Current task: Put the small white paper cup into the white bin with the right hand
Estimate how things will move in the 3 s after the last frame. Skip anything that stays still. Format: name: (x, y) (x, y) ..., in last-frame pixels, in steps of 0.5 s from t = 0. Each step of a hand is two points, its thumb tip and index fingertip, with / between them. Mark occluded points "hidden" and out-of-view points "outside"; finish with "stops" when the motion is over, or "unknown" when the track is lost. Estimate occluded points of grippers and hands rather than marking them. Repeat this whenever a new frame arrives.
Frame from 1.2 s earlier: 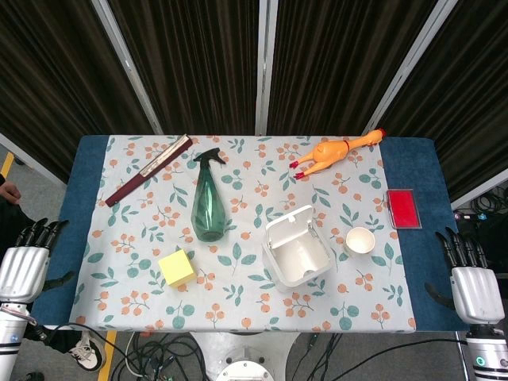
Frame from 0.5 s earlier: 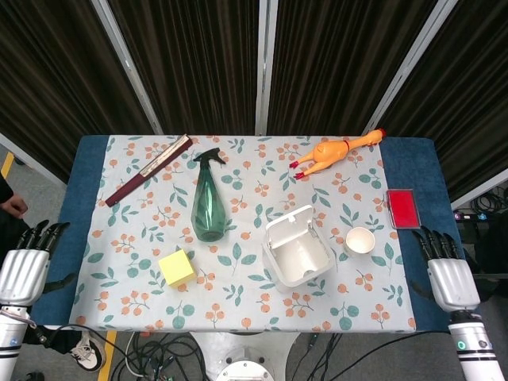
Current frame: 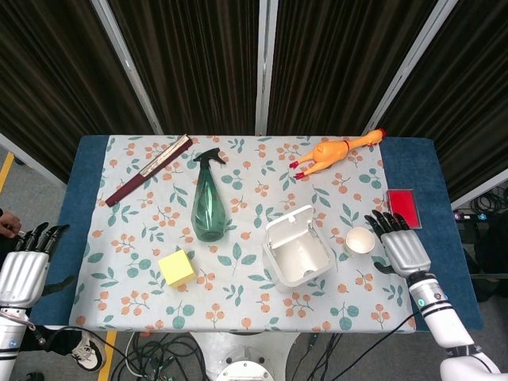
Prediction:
small white paper cup: (359, 242) (358, 243) (359, 242) (358, 240) (334, 246) (287, 255) (294, 269)
left robot hand: (73, 278)/(69, 226) (71, 279)/(67, 227) (70, 281)/(66, 229) (70, 281)/(67, 230) (67, 282)/(63, 230) (60, 283)/(55, 231) (63, 279)/(58, 227)
right robot hand: (375, 264)/(365, 216) (360, 260)/(349, 218) (359, 256)/(349, 225) (359, 251)/(351, 231) (345, 260)/(332, 230) (322, 272)/(300, 222) (410, 259)/(409, 207)

